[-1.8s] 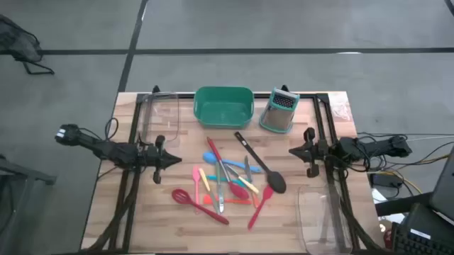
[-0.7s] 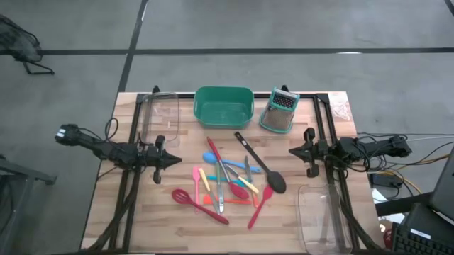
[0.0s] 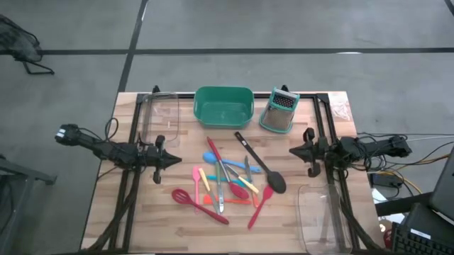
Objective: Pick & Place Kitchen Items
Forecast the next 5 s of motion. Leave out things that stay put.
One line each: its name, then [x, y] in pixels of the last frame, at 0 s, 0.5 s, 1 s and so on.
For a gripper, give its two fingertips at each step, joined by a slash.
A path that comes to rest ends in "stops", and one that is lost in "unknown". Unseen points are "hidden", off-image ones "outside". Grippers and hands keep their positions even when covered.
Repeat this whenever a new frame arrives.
robot's right gripper: [290, 150]/[290, 150] [292, 145]/[292, 145] [271, 151]/[271, 151] [255, 170]/[256, 168] [249, 187]/[253, 179] [251, 189]/[254, 182] [246, 189]/[250, 181] [250, 188]/[254, 182] [251, 187]/[252, 184] [251, 186]/[253, 184] [258, 182]/[260, 179]

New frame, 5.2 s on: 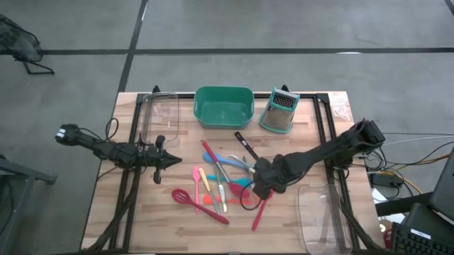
cream-handled knife: [247, 167] [260, 174] [280, 195] [292, 204] [302, 209] [311, 214] hidden hidden [317, 222] stops
robot's right gripper: [262, 181]/[264, 178] [274, 191]/[276, 188] [295, 214]/[297, 211] [314, 227]/[316, 224] [330, 234]/[332, 230] [329, 234]/[332, 229] [317, 229]/[322, 223] [296, 215]/[299, 211] [267, 199]/[268, 197] [254, 191]/[259, 187] [249, 190]/[256, 184]

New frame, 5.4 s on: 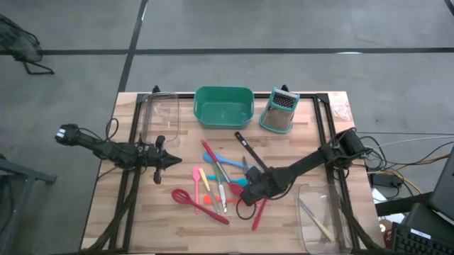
cream-handled knife: [317, 222] [317, 222] [317, 222] [317, 222] [317, 222] [317, 222] [317, 222] [317, 222] [316, 223] [306, 226] [306, 226]
orange-handled knife: [251, 182] [251, 182] [250, 183] [256, 181] [266, 183] [293, 199] [312, 210] [320, 217] [319, 220] stops
robot's right gripper: [249, 190]/[255, 185] [251, 189]/[254, 186] [252, 188]/[253, 187] [252, 186]/[253, 185] [268, 191]/[269, 190] [298, 208]/[299, 207] [316, 218]/[317, 217] [320, 221]/[321, 220] [318, 222]/[321, 219] [316, 218]/[317, 217] [298, 206]/[299, 205]

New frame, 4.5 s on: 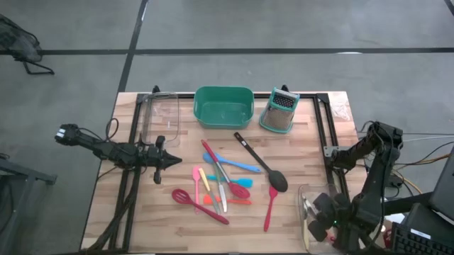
robot's right gripper: [316, 218]/[317, 217] [298, 206]/[299, 205] [264, 196]/[265, 195] [252, 185]/[252, 184] [235, 185]/[237, 181] [227, 175]/[231, 168] [220, 177]/[224, 171] stops

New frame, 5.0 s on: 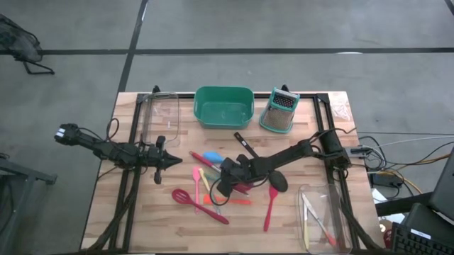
red spoon with steel shaft: [222, 172] [223, 161] [226, 145] [225, 120] [224, 96] [223, 91] [225, 91] [224, 94] [223, 97] [222, 100] [222, 101]
robot's right gripper: [222, 176]/[224, 174] [224, 171]/[225, 168] [226, 145]/[228, 143] [225, 115]/[227, 112] [224, 98]/[226, 96] [224, 94]/[226, 91] [225, 95]/[227, 93] [225, 95]/[228, 92] [219, 104]/[220, 102] [210, 127]/[212, 123] [209, 133]/[210, 130]

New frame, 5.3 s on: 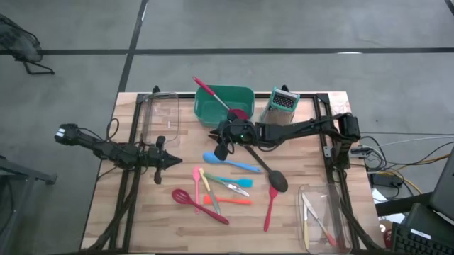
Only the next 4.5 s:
robot's right gripper: [208, 135]/[209, 133] [206, 147]/[208, 143] [206, 163]/[208, 155] [214, 178]/[216, 169] [215, 183]/[217, 175] [216, 185]/[218, 178] [216, 182]/[217, 178] [217, 181]/[218, 179] [215, 179]/[216, 177] [215, 176]/[216, 174]

